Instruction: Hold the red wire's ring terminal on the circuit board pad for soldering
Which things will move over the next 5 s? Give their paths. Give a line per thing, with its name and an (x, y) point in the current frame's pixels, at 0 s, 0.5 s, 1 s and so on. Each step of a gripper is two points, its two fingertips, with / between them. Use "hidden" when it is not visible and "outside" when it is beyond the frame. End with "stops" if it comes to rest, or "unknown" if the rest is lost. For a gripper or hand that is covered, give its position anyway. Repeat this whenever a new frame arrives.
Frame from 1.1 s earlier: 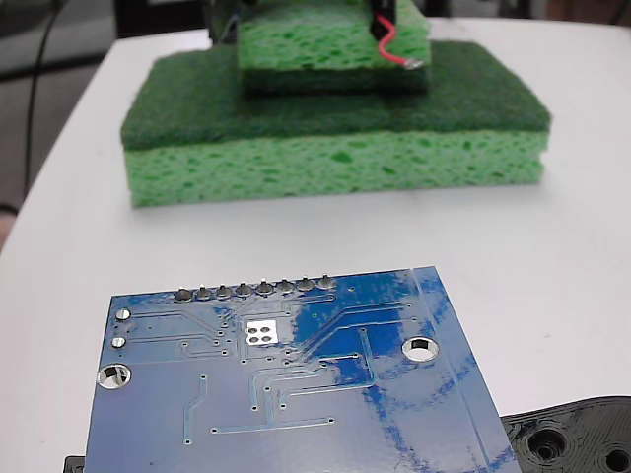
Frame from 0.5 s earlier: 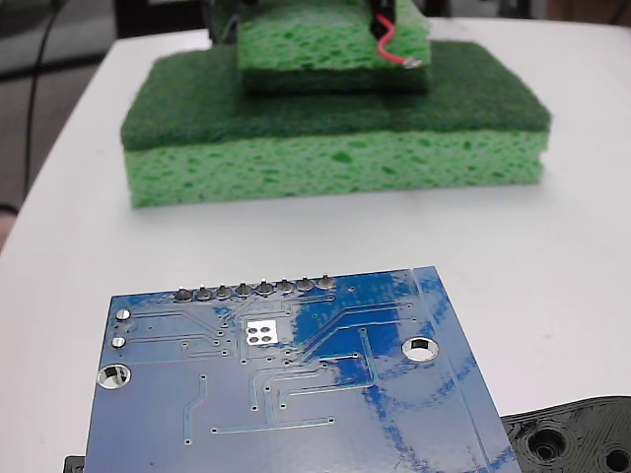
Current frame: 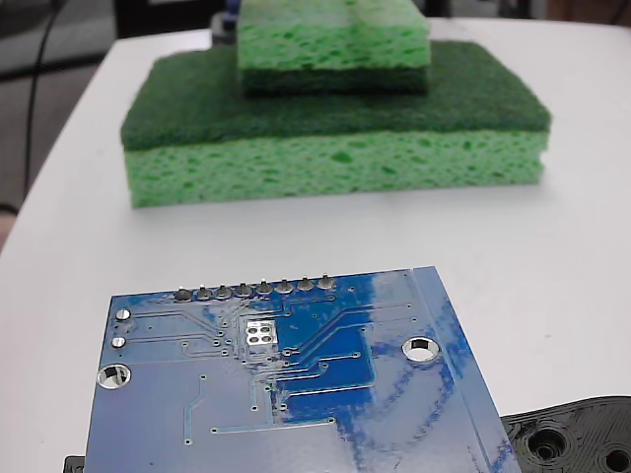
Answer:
red wire with ring terminal: hidden hidden hidden (238, 153) (212, 191) (232, 220) (252, 223) (253, 236) (256, 253) (253, 253) (249, 252)
black robot gripper: outside outside outside (14, 83)/(260, 89) (0, 110)/(240, 121) (8, 120)/(256, 140) (20, 121)/(273, 144) (22, 132)/(273, 155) (26, 149)/(274, 171) stops

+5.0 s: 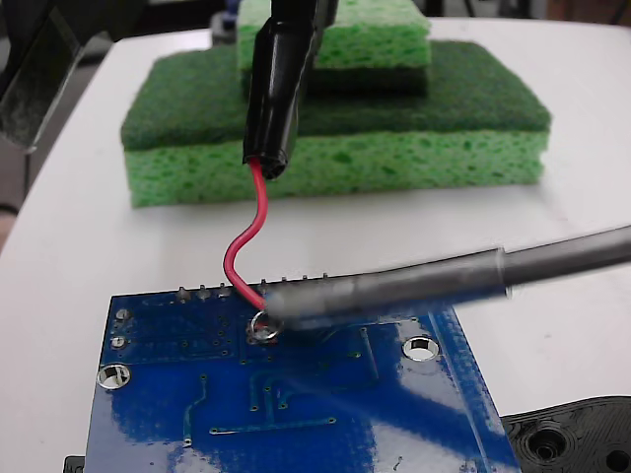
red wire with ring terminal: (249, 252) (249, 253) (250, 248) (252, 239) (312, 46) (342, 9) (366, 11) (393, 30) (403, 48) stops
black robot gripper: (24, 149)/(269, 172) (24, 149)/(269, 172) (24, 146)/(270, 168) (25, 141)/(271, 161) outside outside outside (214, 23)/(380, 18) (226, 41)/(388, 38) stops

